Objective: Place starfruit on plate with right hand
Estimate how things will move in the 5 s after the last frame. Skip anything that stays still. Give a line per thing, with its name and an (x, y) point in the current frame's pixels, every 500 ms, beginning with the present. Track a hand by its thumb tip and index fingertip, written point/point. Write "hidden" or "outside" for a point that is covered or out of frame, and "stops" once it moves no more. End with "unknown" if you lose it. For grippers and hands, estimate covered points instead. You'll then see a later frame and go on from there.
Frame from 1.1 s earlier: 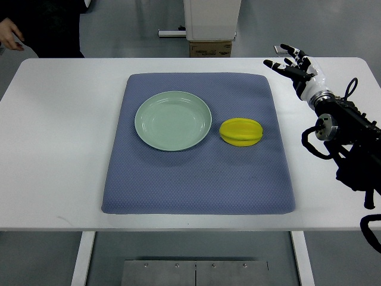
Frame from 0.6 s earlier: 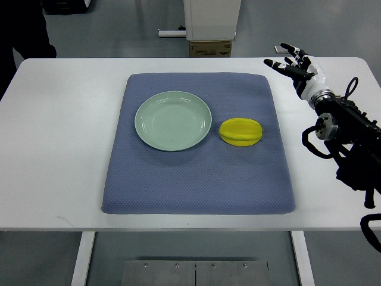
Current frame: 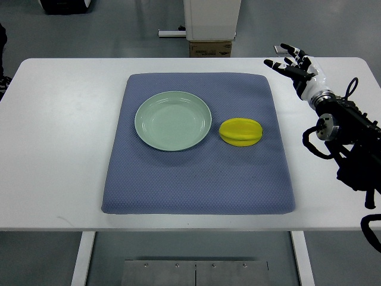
yellow starfruit: (240, 132) (240, 132) (240, 132) (240, 132) (240, 132) (240, 132) (240, 132) (240, 132) (241, 129) (233, 103) (195, 92)
right robot hand: (264, 61)/(281, 45) (264, 59)/(280, 42) (263, 57)/(279, 39) (249, 70)/(260, 48) (225, 106)/(224, 74) (225, 125)/(219, 91) (230, 139)/(221, 107) (234, 144)/(225, 113) (233, 137)/(226, 114) (223, 109)/(219, 87) (186, 99)/(181, 76)

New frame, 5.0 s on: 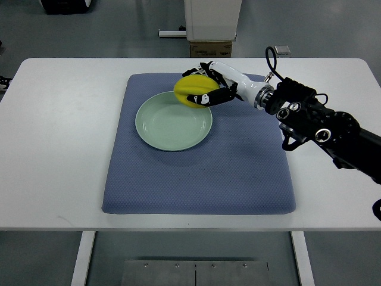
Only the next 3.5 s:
yellow starfruit: (196, 91) (182, 100) (176, 117) (181, 127) (185, 130) stops
right robot hand: (187, 98)/(182, 75) (173, 107)/(167, 85) (167, 124)/(161, 103) (173, 137)/(164, 111) (176, 131)/(166, 98) (177, 109)/(173, 76) (219, 86)/(225, 64) (256, 66)/(271, 52)

